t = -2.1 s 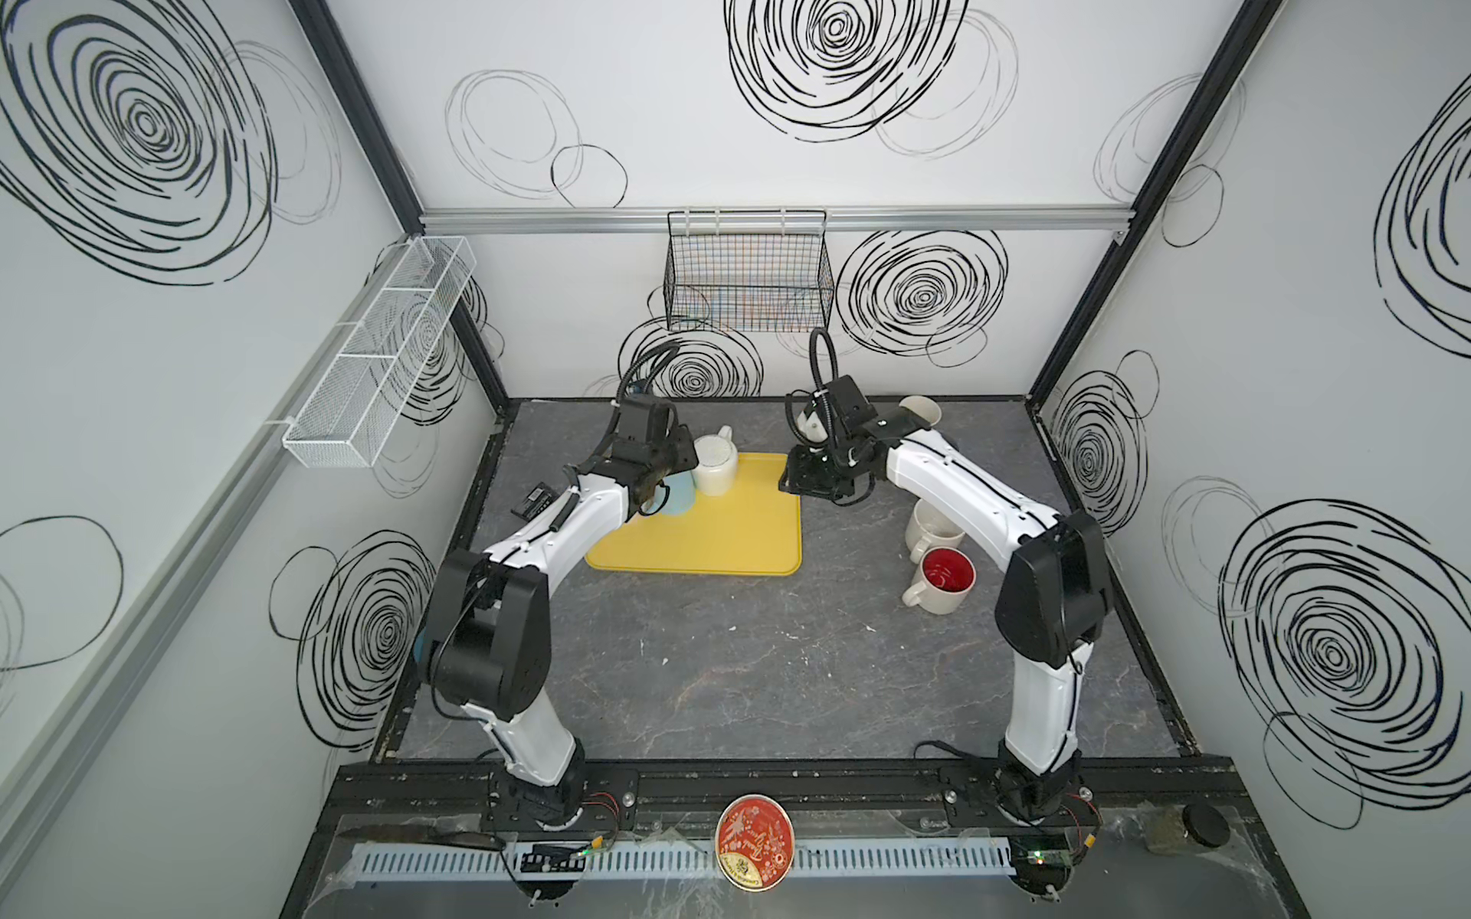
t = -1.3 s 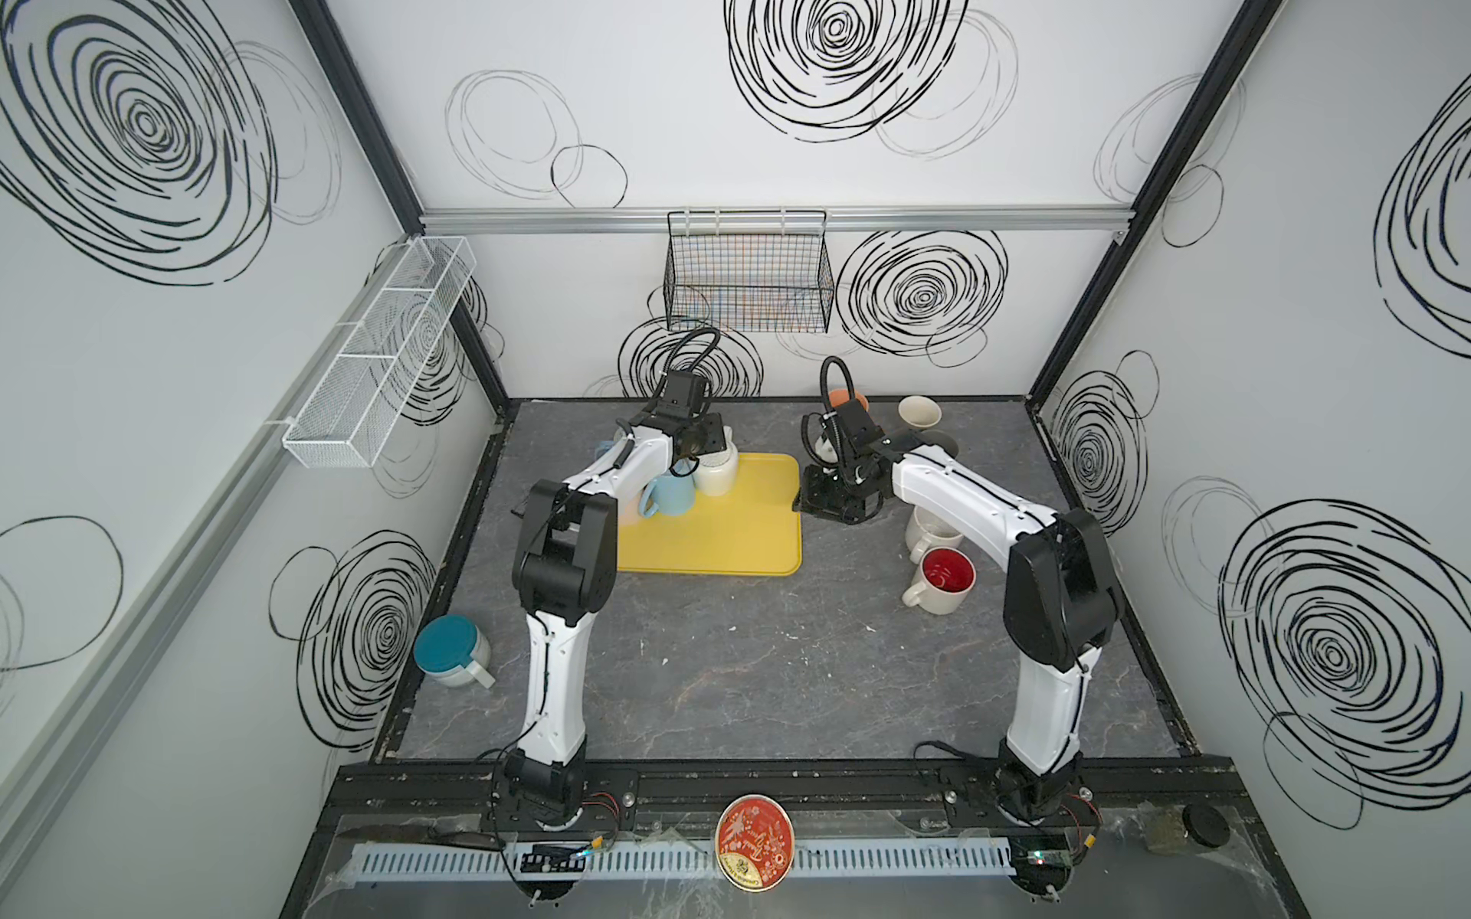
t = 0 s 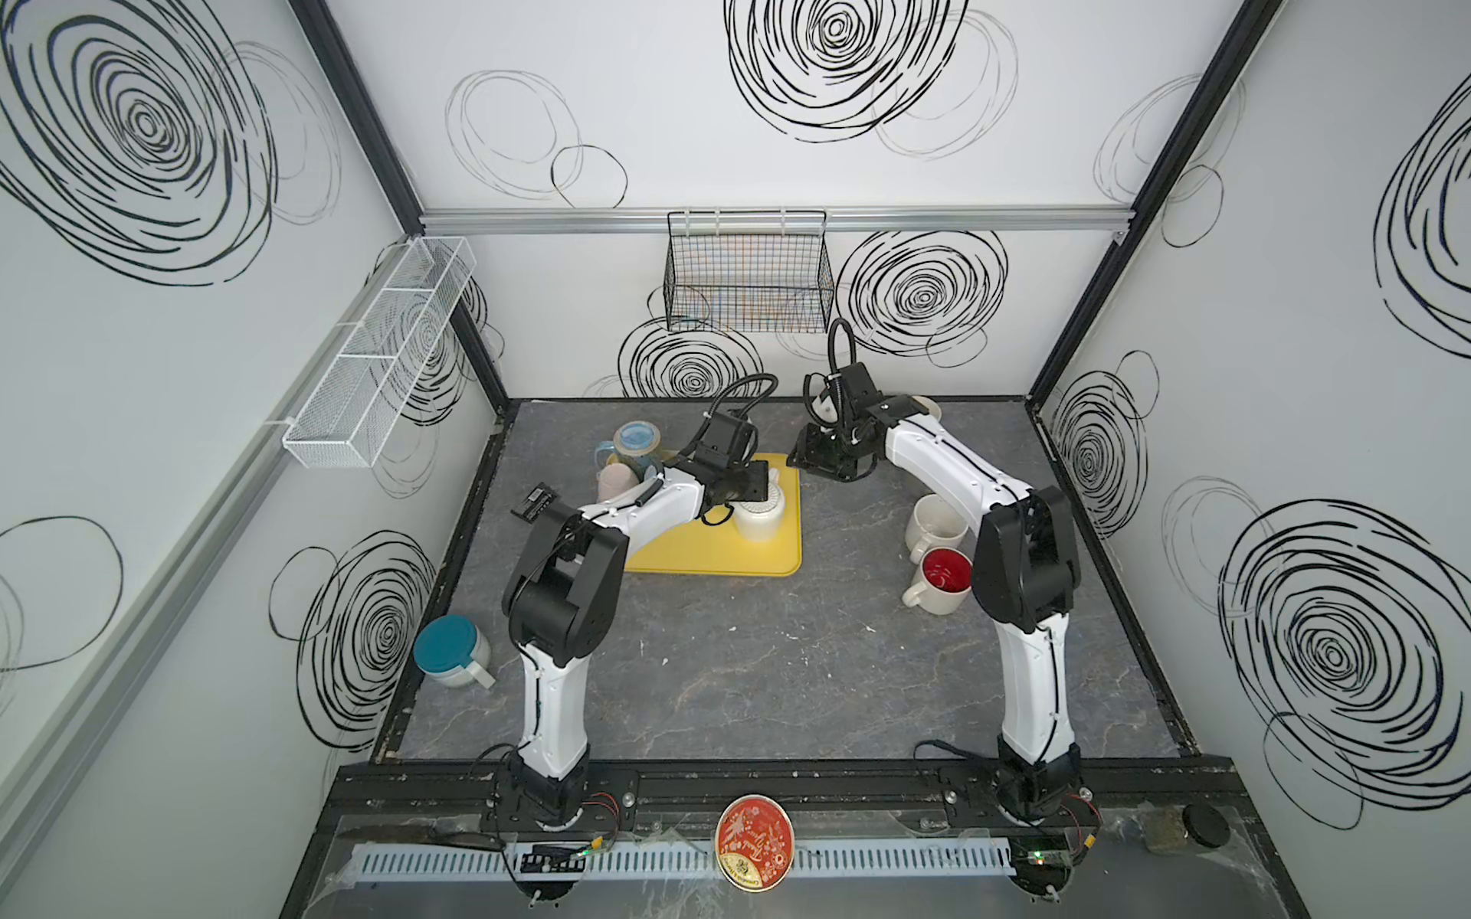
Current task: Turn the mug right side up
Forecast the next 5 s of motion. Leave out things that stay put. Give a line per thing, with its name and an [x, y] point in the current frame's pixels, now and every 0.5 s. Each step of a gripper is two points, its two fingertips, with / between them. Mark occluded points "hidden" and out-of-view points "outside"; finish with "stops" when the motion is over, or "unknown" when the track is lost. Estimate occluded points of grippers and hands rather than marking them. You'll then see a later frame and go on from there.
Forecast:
white mug: [758, 501] [764, 511] [768, 522] [769, 533] [765, 535] [764, 535] [760, 535] [755, 532] [751, 526] [738, 494] [720, 443]
robot's left gripper: [744, 476]/[770, 476] [732, 504]/[762, 507] [758, 556]/[783, 555] [740, 537]/[763, 530] [744, 511]/[765, 503] [726, 504]/[748, 495] [698, 519]/[719, 509] [687, 523]/[709, 512] [680, 526]/[701, 515] [657, 531]/[674, 515] [673, 510]/[684, 493]
robot's right gripper: [787, 460]/[805, 465] [760, 467]/[775, 469] [771, 484]/[785, 486] [783, 504]/[798, 506] [786, 526]/[802, 528] [786, 512]/[804, 511] [766, 545]/[785, 533] [766, 550]/[784, 536] [772, 541]/[777, 537] [748, 526]/[754, 524] [738, 465]/[743, 465]

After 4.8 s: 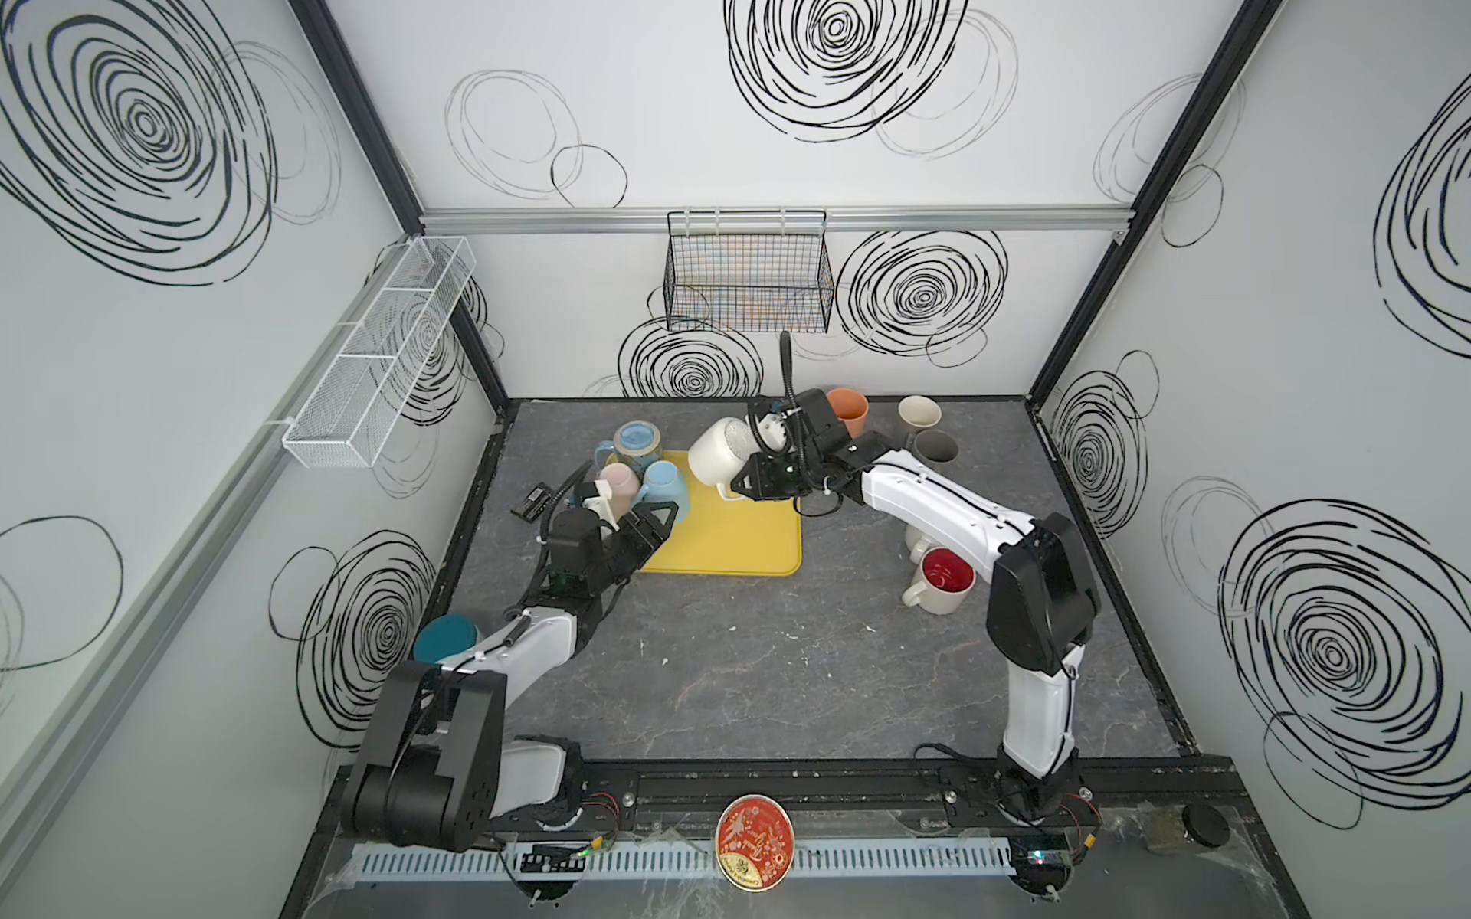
white mug: [722, 453] [717, 430] [717, 430] [717, 427] [731, 409] [761, 427] [802, 463] [834, 480] [859, 480] [859, 467] [856, 460]
robot's left gripper: [660, 524]/[675, 507] [712, 487]/[718, 475] [712, 484]/[715, 472] [722, 471]/[723, 465] [734, 452]/[733, 449] [759, 467]/[759, 463] [799, 490]/[801, 486] [824, 491]/[829, 489] [849, 489]/[856, 491] [848, 471]/[855, 473] [836, 459]/[851, 463]
robot's right gripper: [733, 481]/[739, 481] [724, 460]/[728, 461] [724, 463]/[728, 464] [724, 462]/[728, 463] [737, 442]/[742, 445] [777, 450]/[788, 455] [844, 458]/[857, 466] [873, 459]/[886, 468] [893, 455]/[906, 464] [917, 455]/[930, 465] [913, 458]/[927, 468]

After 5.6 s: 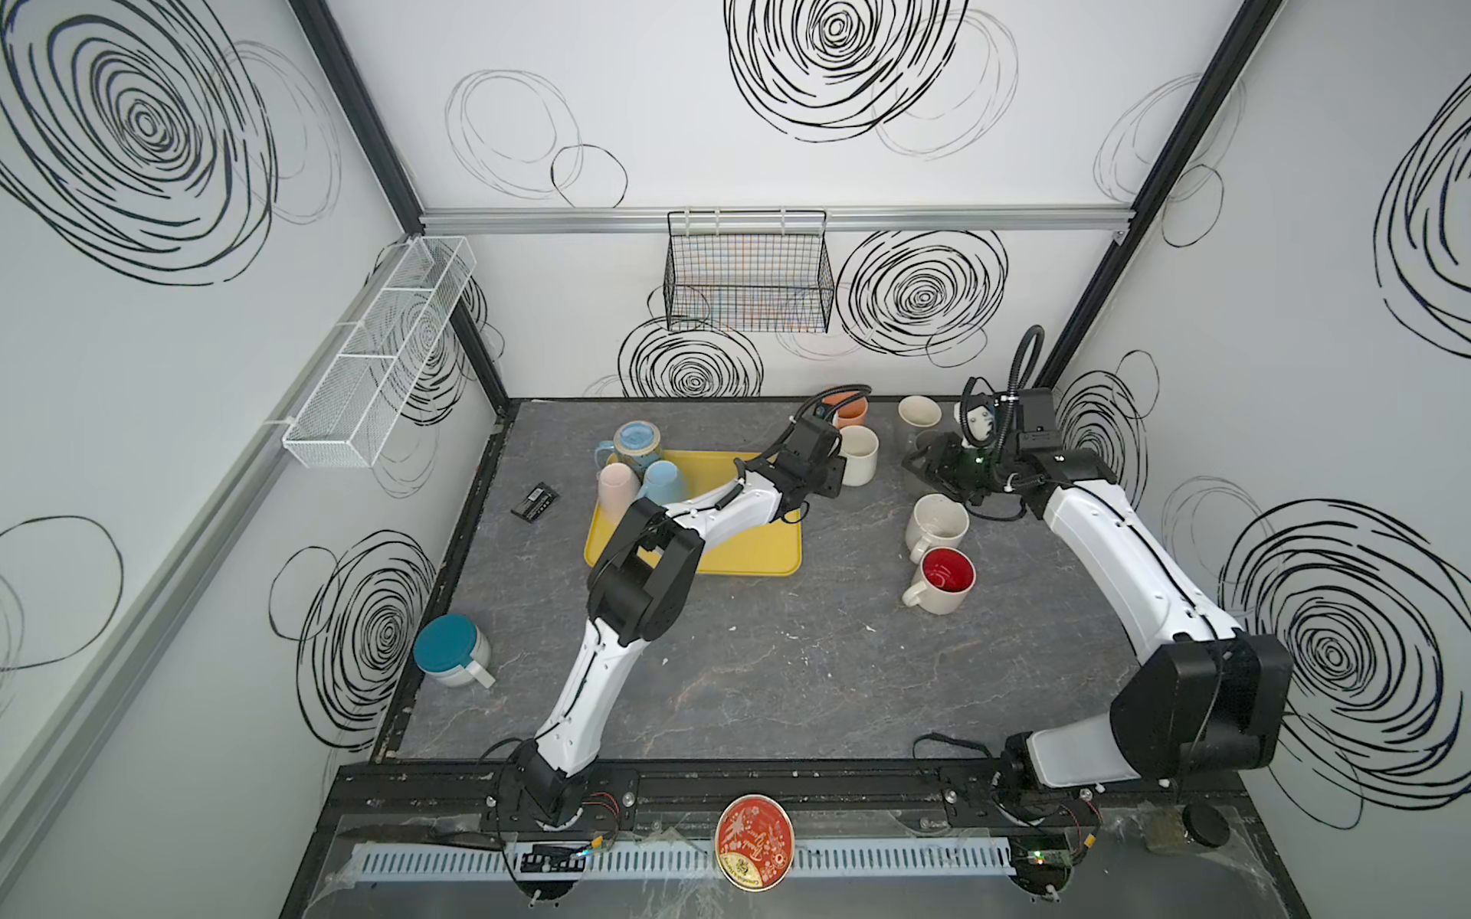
light blue mug: [662, 492] [662, 492] [662, 492] [665, 493] [677, 497] [709, 504] [732, 505] stops
robot's left gripper: [817, 455]/[843, 461] [681, 434]/[710, 431] [623, 465]/[649, 456] [638, 458]/[661, 449] [656, 474]/[677, 466] [705, 498]/[725, 488] [694, 494]/[713, 482] [663, 527]/[683, 513] stops
robot's right gripper: [904, 462]/[917, 471] [814, 479]/[829, 484] [771, 494]/[787, 497] [769, 493]/[786, 496] [766, 491]/[783, 494] [762, 499]/[778, 503] [729, 510]/[752, 508] [727, 521]/[748, 516] [734, 520]/[753, 514] [747, 514]/[752, 513] [745, 513]/[751, 511]

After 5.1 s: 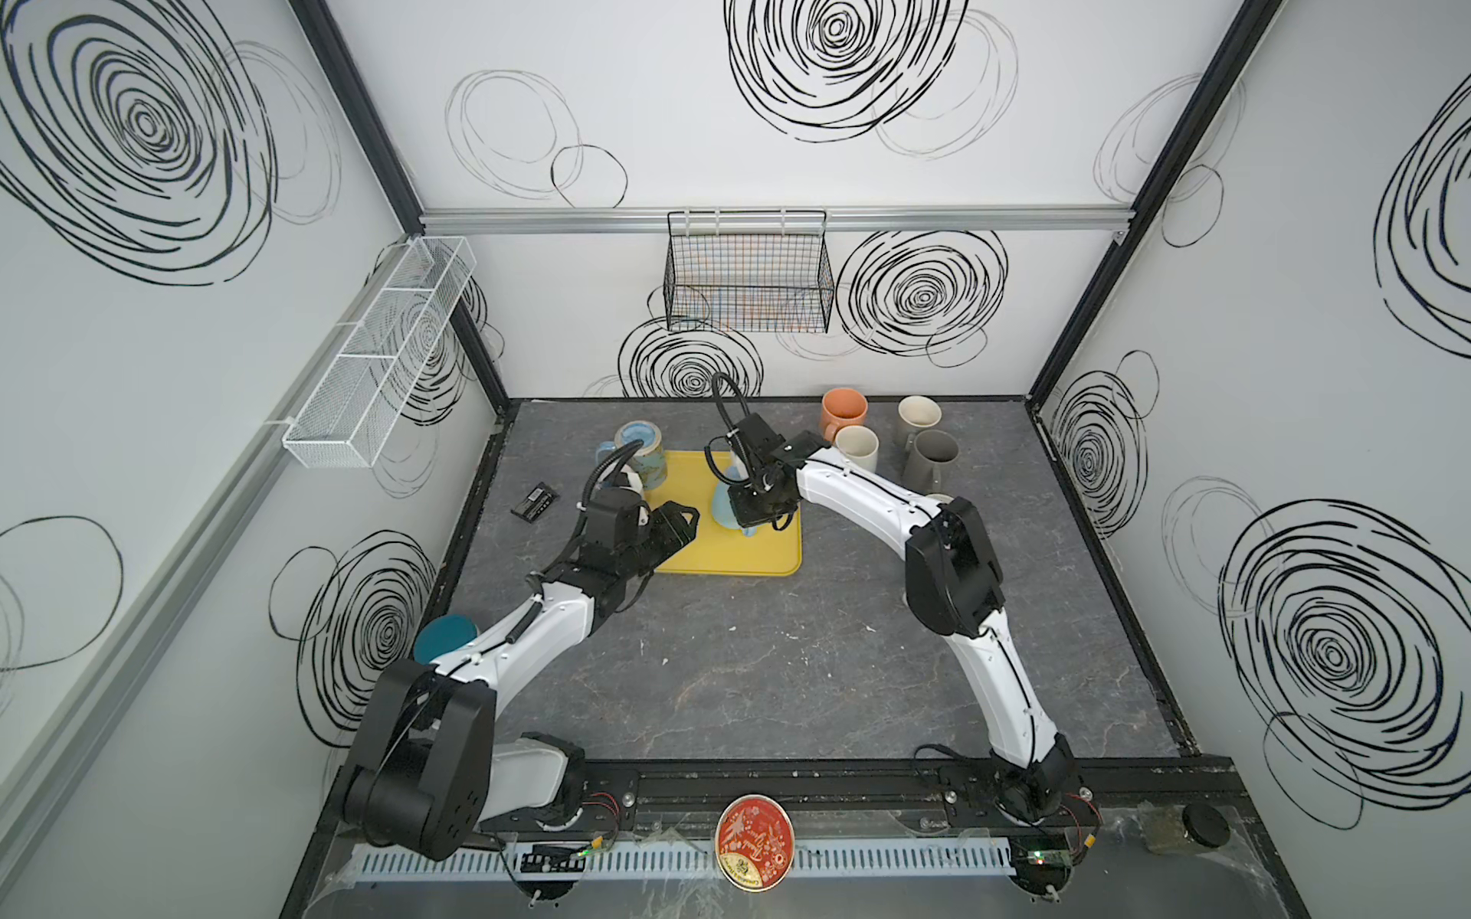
light blue mug: [733, 503] [726, 469] [719, 434] [714, 431] [708, 428] [706, 420] [706, 409] [717, 404] [754, 429] [806, 465] [862, 503]
robot's left gripper: [677, 527]/[697, 512] [687, 528]/[700, 510] [676, 505]/[683, 487] [689, 474]/[690, 462] [690, 474]/[691, 462] [697, 467]/[698, 455] [706, 448]/[706, 441] [710, 439]/[709, 436] [735, 457]/[737, 453] [799, 491]/[804, 490] [850, 512]/[856, 513]
robot's right gripper: [743, 512]/[748, 510] [744, 493]/[749, 494] [722, 455]/[725, 456] [708, 454]/[711, 456] [707, 452]/[710, 454] [702, 452]/[705, 453] [705, 434]/[708, 436] [727, 424]/[733, 430] [776, 412]/[787, 420] [852, 413]/[866, 422] [898, 444]/[916, 453]

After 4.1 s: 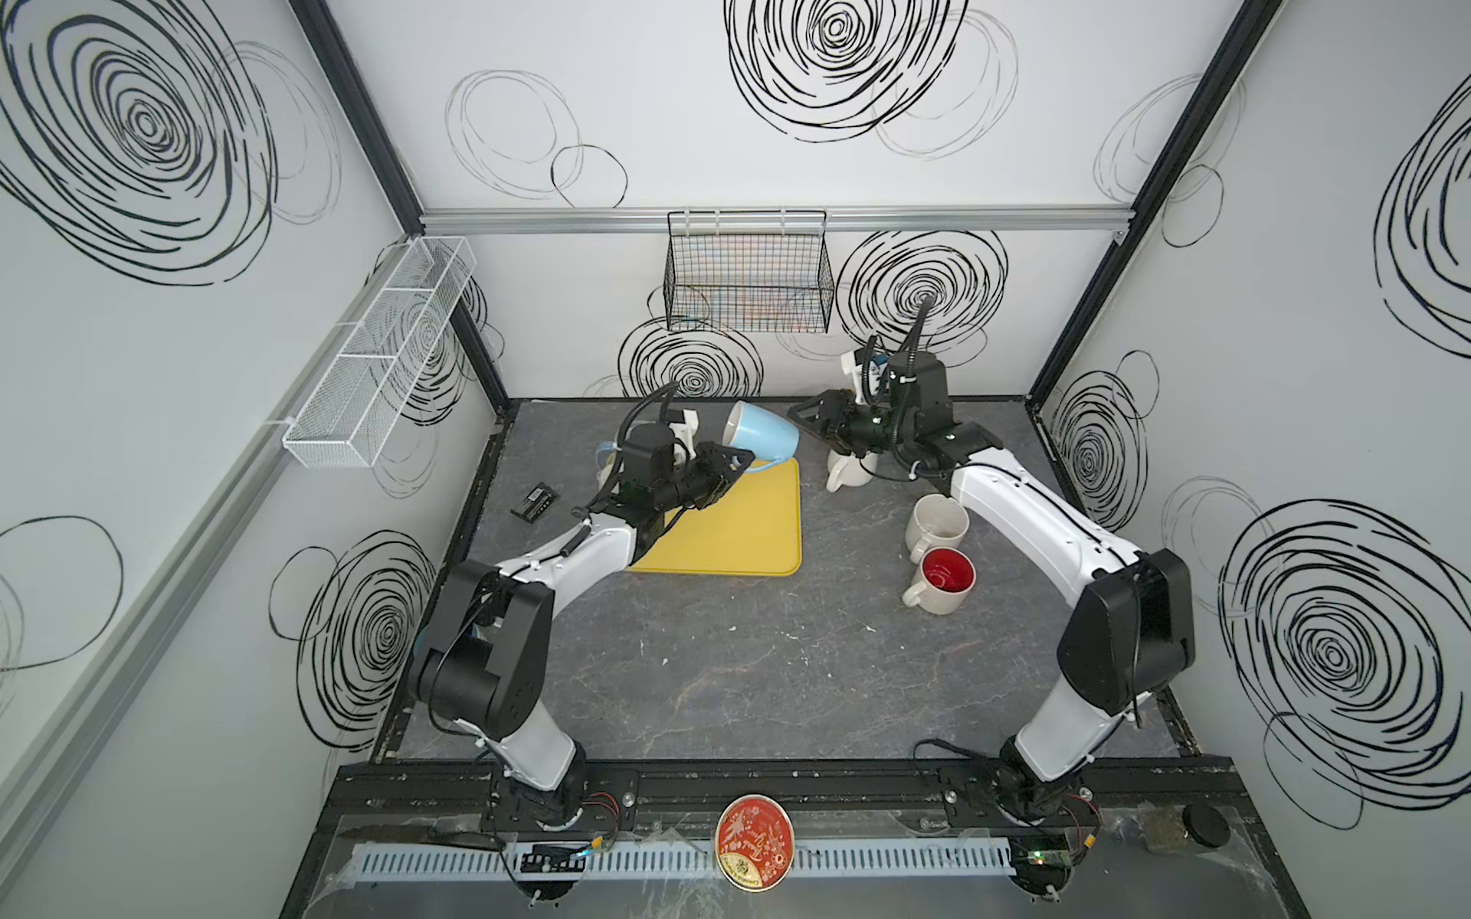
light blue mug: [761, 434] [817, 473] [862, 502] [864, 495] stops
pink mug: [618, 492] [620, 492] [621, 492] [621, 492] [621, 492] [621, 493] [622, 495] [623, 496] [647, 510] [672, 524] [694, 534]
robot's left gripper: [749, 459]/[752, 456] [811, 498]/[816, 497] [855, 510]/[861, 512] [859, 491]/[864, 494] [853, 489]/[858, 492] [832, 483]/[849, 495] [755, 434]/[779, 440] [609, 460]/[635, 455] [586, 465]/[606, 457] [619, 478]/[637, 469] [678, 497]/[695, 487]
robot's right gripper: [791, 411]/[802, 419] [862, 418]/[878, 427] [910, 444]/[928, 454] [935, 446]/[953, 456] [933, 449]/[951, 459] [921, 451]/[938, 461] [862, 452]/[880, 459] [764, 460]/[782, 464] [730, 482]/[749, 485] stops

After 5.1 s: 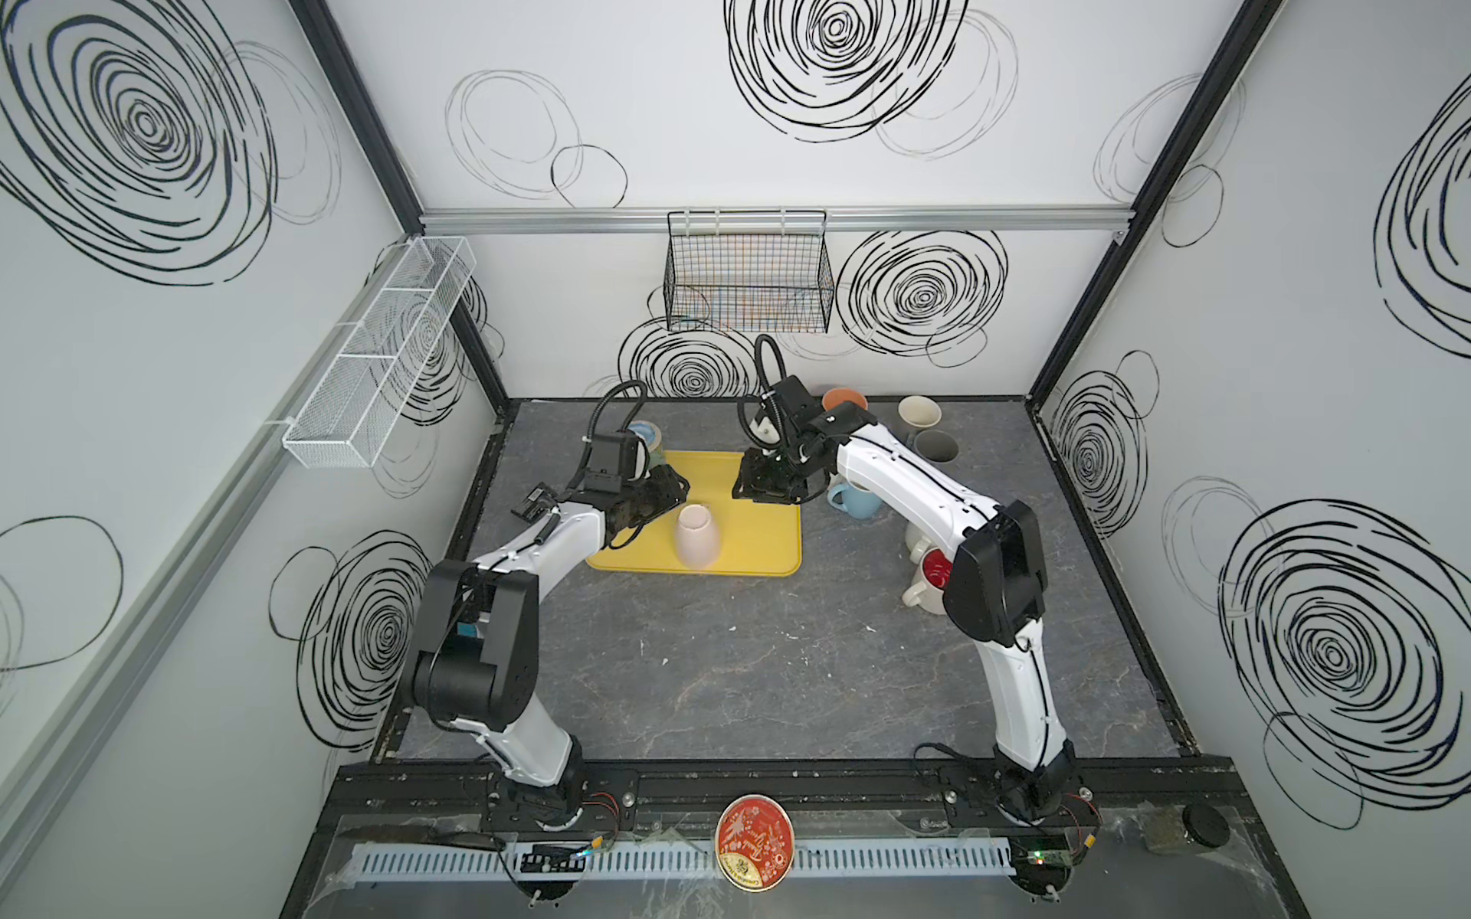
pink mug: [696, 533] [696, 533] [696, 531] [695, 519] [699, 515] [749, 526] [764, 530] stops
robot's left gripper: [671, 493]/[689, 483] [662, 545]/[680, 536] [681, 550]/[698, 541] [682, 514]/[699, 505] [658, 499]/[674, 488] [732, 520]/[747, 511] [727, 500]/[744, 490] [741, 483]/[758, 473] [739, 508]/[758, 501] [718, 537]/[738, 532] [725, 507]/[748, 521]
robot's right gripper: [731, 492]/[750, 495] [722, 490]/[738, 494] [706, 499]/[720, 503] [725, 523]/[740, 527] [732, 513]/[748, 516] [756, 501]/[773, 504] [768, 507]/[786, 510] stops

